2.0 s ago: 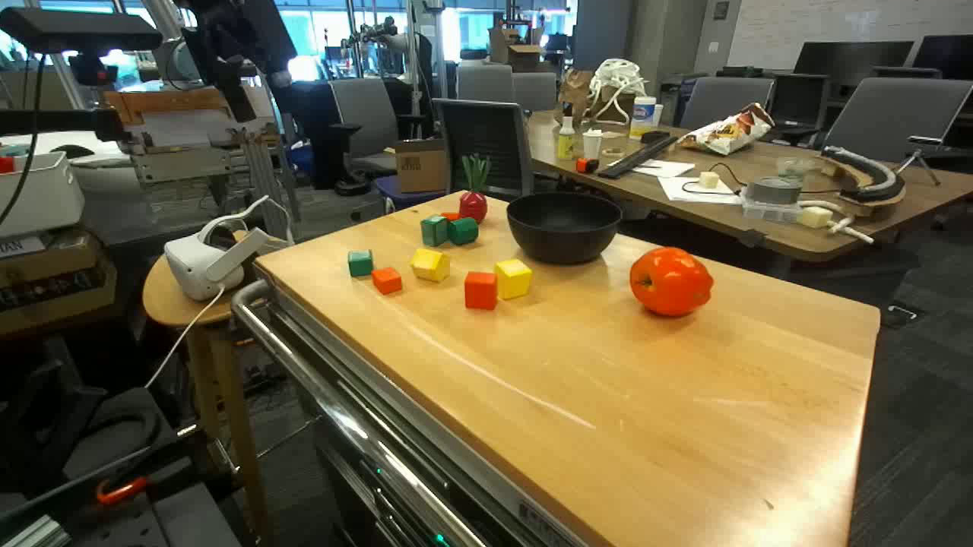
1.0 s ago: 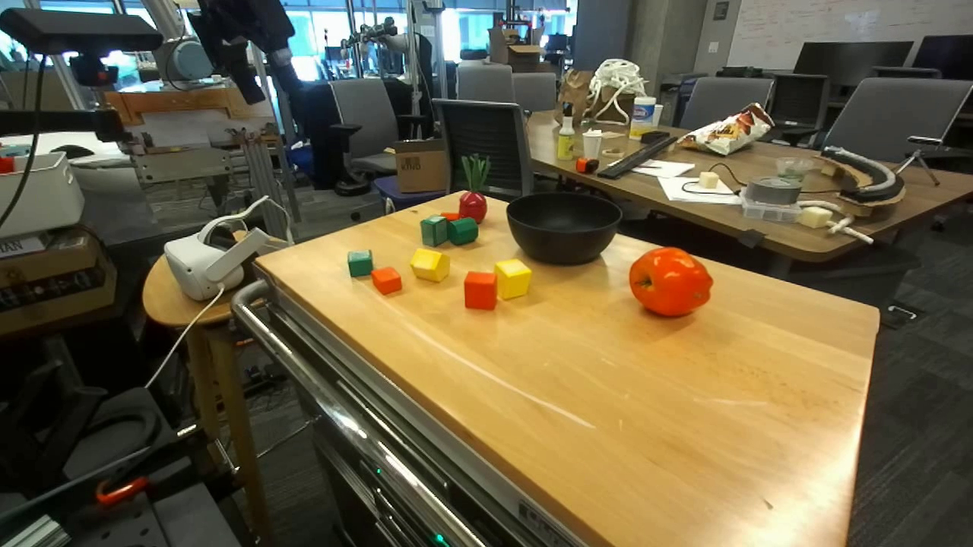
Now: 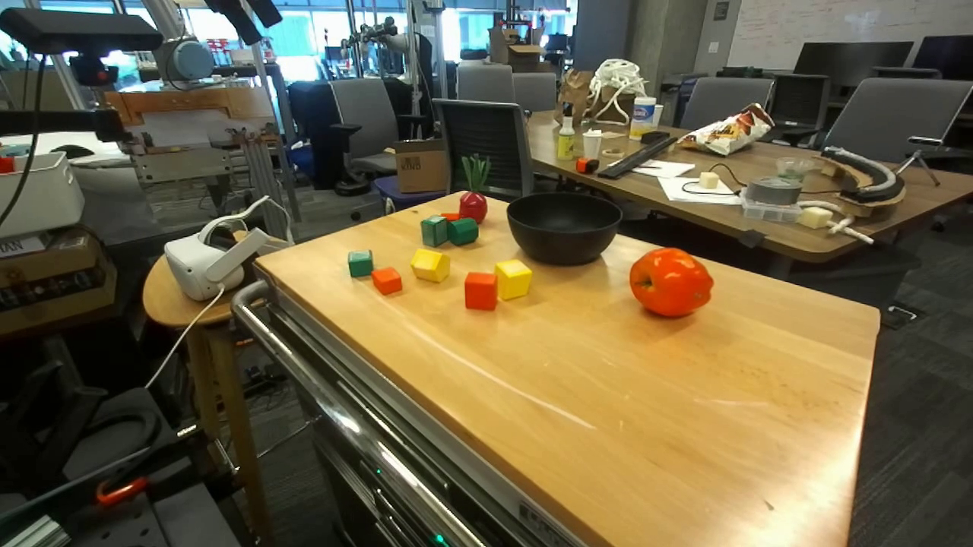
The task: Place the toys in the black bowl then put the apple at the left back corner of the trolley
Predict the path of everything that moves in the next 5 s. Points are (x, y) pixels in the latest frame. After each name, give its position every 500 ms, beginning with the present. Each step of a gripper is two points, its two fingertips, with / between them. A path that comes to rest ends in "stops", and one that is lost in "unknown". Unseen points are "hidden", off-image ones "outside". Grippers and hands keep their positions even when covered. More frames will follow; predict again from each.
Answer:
red toy radish with green leaves: (473, 195) (473, 195) (473, 195) (473, 195) (473, 195) (473, 195) (473, 195) (480, 183) (535, 118) (547, 116) (559, 150)
gripper: (275, 21)/(257, 39) outside/(276, 10) (404, 63)/(370, 69) (417, 94)/(385, 95) (445, 123)/(412, 126) (487, 163)/(457, 164) (485, 180)/(472, 178) (482, 172)/(480, 172) (547, 89)/(546, 88) (549, 101)/(549, 101) (535, 160)/(535, 160)

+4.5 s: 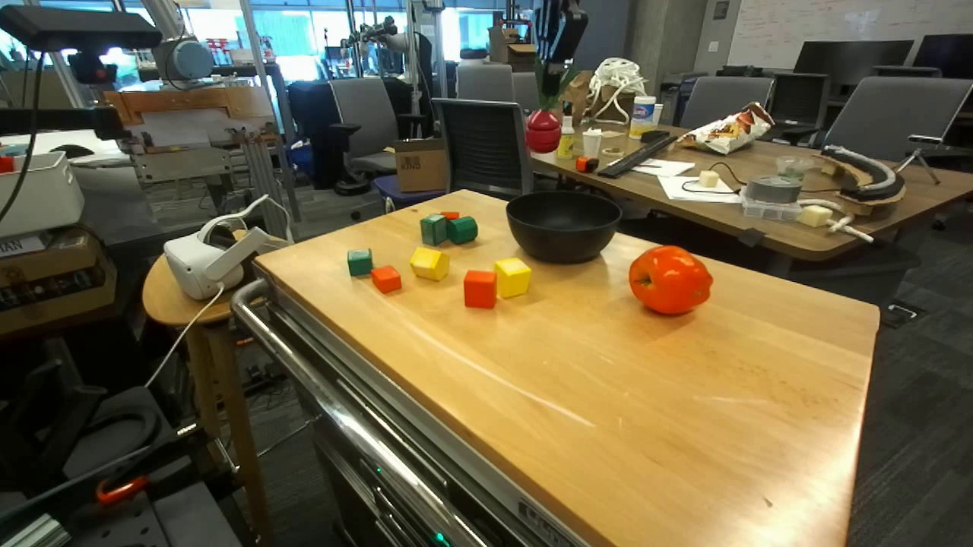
red toy radish with green leaves: (546, 114) (558, 148) (571, 182) (584, 211) stops
teal block: (435, 231) (435, 231) (435, 231) (435, 231) (435, 231) (435, 231) (435, 231) (435, 231) (431, 233) (420, 237) (411, 240)
red-orange cube: (450, 223) (450, 223) (450, 223) (450, 223) (450, 223) (450, 223) (450, 223) (450, 223) (446, 225) (435, 230) (426, 234)
gripper: (552, 96)/(551, 95) (536, 159)/(535, 159) (525, 164)/(523, 161) (485, 112)/(470, 106) (461, 115)/(437, 106) (471, 177)/(441, 170) (471, 215)/(446, 205) (474, 230)/(456, 218) (476, 239)/(462, 226) (464, 240)/(453, 232) (453, 242)/(440, 237)

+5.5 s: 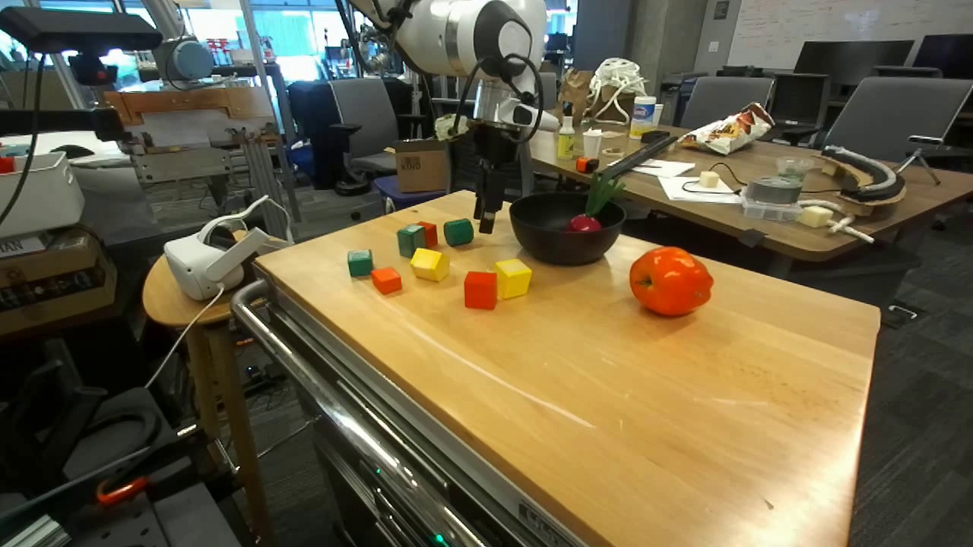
red toy radish with green leaves: (591, 213) (592, 213) (605, 214) stops
black bowl: (567, 228) (568, 228) (585, 228) stops
dark green block: (459, 232) (459, 232) (459, 232) (459, 232) (461, 235) (465, 238) (466, 217) (468, 190) (477, 156) (535, 139) (601, 144)
gripper: (485, 234)/(479, 222) (487, 237)/(482, 224) (509, 237)/(492, 223) (507, 239)/(486, 226) (475, 243)/(460, 239) (474, 255)/(459, 250) (475, 260)/(464, 256) (478, 228)/(472, 222) (474, 171)/(477, 164) (537, 164)/(545, 154) (610, 155)/(621, 141)

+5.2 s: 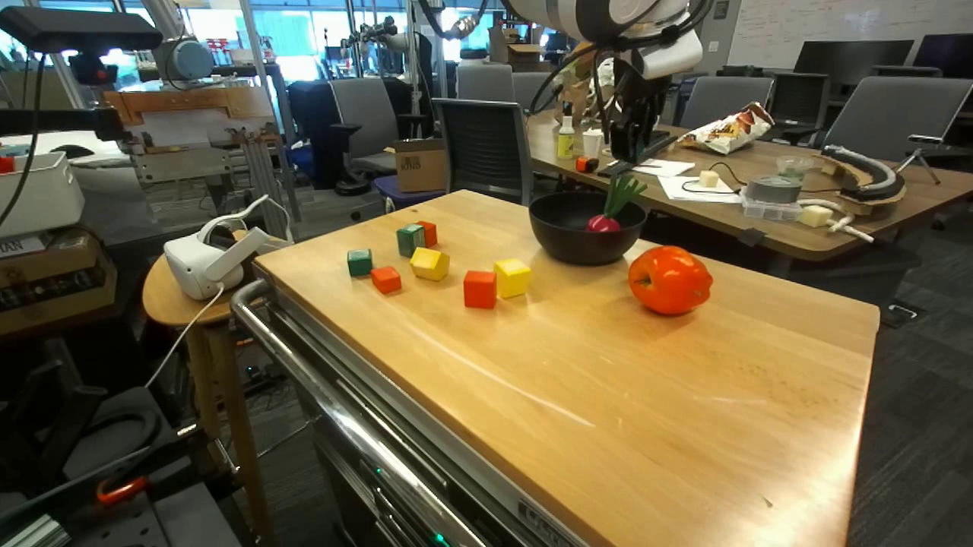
dark green block: (626, 149) (675, 153) (674, 155) (587, 191) (590, 204) (581, 226) stops
gripper: (631, 166)/(642, 150) (677, 176)/(693, 158) (679, 170)/(704, 155) (581, 202)/(605, 193) (589, 200)/(614, 187) (564, 171)/(598, 159) (561, 122)/(584, 119) (554, 98)/(561, 95) (532, 65)/(529, 58) (514, 81)/(503, 78) (442, 129)/(426, 120)

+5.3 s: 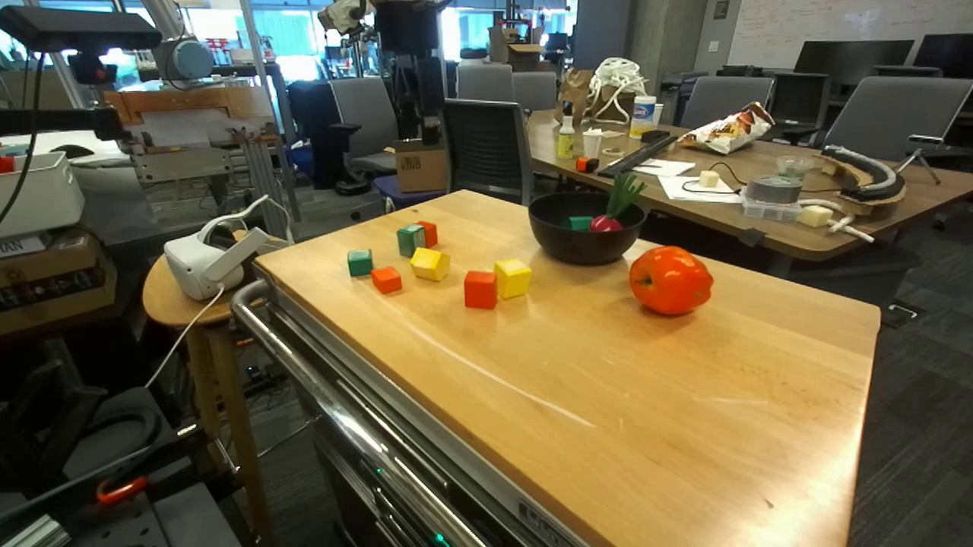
teal block: (411, 240) (411, 240) (411, 240) (408, 242) (409, 242) (416, 245) (423, 248) (423, 249) (423, 249) (418, 246) (425, 223)
gripper: (432, 146)/(413, 138) (428, 160)/(404, 154) (416, 211)/(379, 210) (410, 239)/(386, 234) (400, 242)/(392, 240) (413, 237)/(378, 230) (423, 231)/(374, 226) (430, 240)/(384, 237) (440, 247)/(404, 242) (434, 253)/(415, 249) (440, 238)/(427, 232)

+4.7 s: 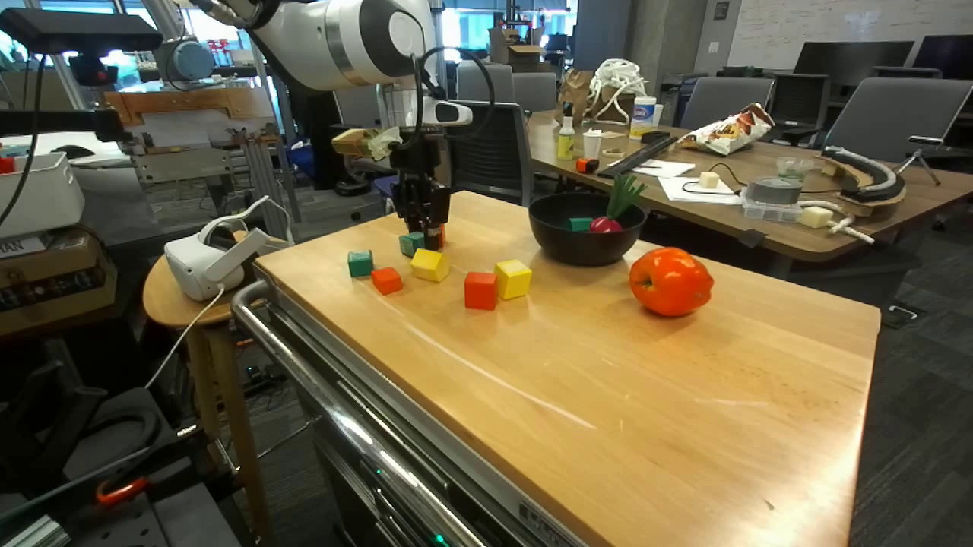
teal block: (415, 243) (436, 198) (472, 131) (542, 128) (579, 156) (564, 223) (562, 242) stops
gripper: (433, 250)/(418, 246) (449, 208)/(438, 200) (491, 137)/(484, 127) (567, 130)/(559, 121) (598, 143)/(594, 138) (572, 180)/(577, 176) (535, 151)/(536, 148) (499, 122)/(495, 123) (487, 129)/(473, 130) (454, 167)/(429, 159) (447, 180)/(421, 173)

